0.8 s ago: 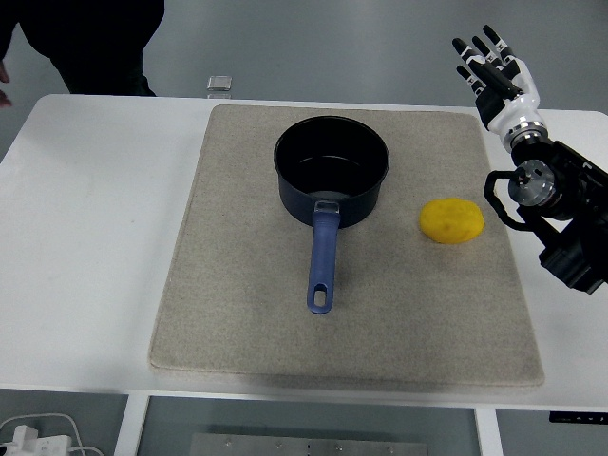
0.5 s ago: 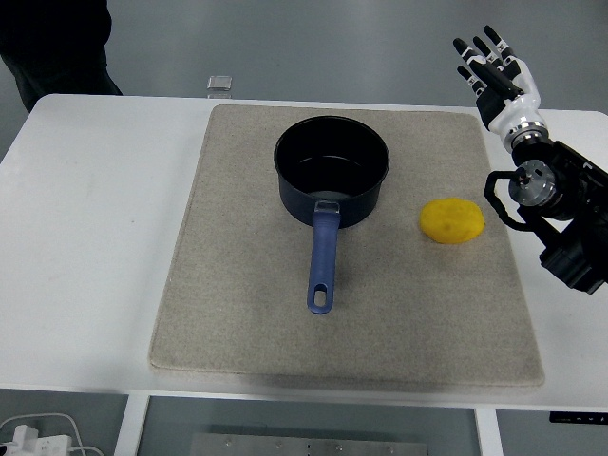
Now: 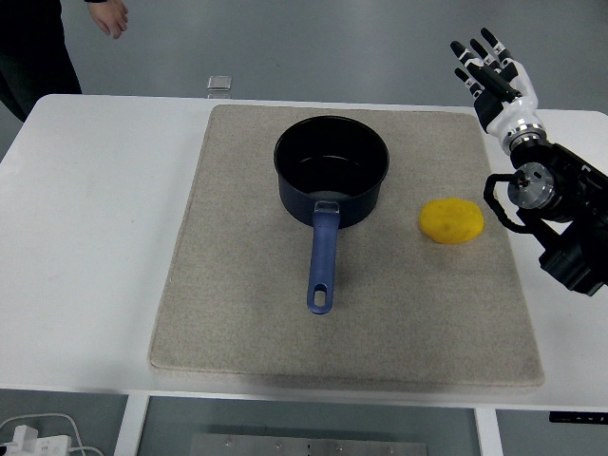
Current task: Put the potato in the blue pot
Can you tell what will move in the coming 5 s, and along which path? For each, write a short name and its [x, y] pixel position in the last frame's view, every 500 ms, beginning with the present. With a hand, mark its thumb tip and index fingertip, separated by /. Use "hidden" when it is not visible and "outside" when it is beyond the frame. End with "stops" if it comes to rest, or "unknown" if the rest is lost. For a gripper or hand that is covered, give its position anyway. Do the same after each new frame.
yellow potato: [451, 220] [451, 220] [451, 220] [451, 220] [451, 220] [451, 218] [447, 214] [443, 207] [446, 195] [451, 179] [455, 151]
right robot hand: [469, 66]/[484, 30] [482, 106]/[495, 63] [467, 163]/[470, 107] [452, 219]/[445, 151] [447, 243]/[439, 176] [454, 240]/[447, 185] [454, 230]/[447, 189] [451, 215]/[445, 184] [452, 193]/[449, 172] [457, 177]/[455, 155] [462, 148]/[461, 126]
human hand on the left: [107, 34]/[116, 38] [29, 109]/[41, 105] outside outside outside outside outside outside outside outside outside

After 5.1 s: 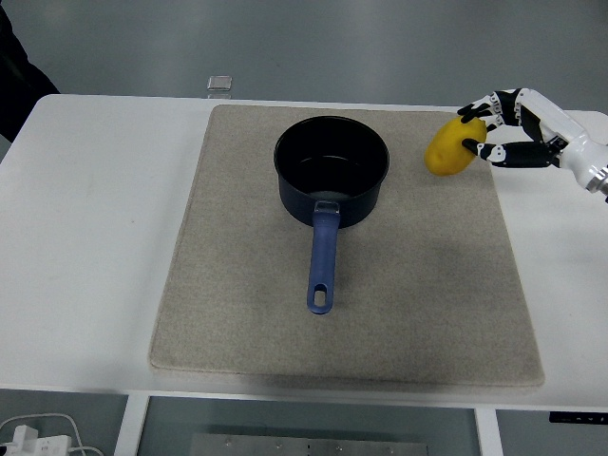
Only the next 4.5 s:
yellow potato: [455, 145] [432, 129] [400, 117] [360, 124] [337, 136] [332, 153] [328, 169] [312, 176] stops
right robot hand: [463, 142]/[462, 121] [440, 124]/[439, 103] [408, 113]/[407, 90] [366, 119]/[364, 97] [342, 130]/[341, 109] [336, 138]/[332, 114] [344, 135]/[345, 82] [391, 96]/[407, 35] [445, 51]/[469, 21] [457, 66]/[465, 31]

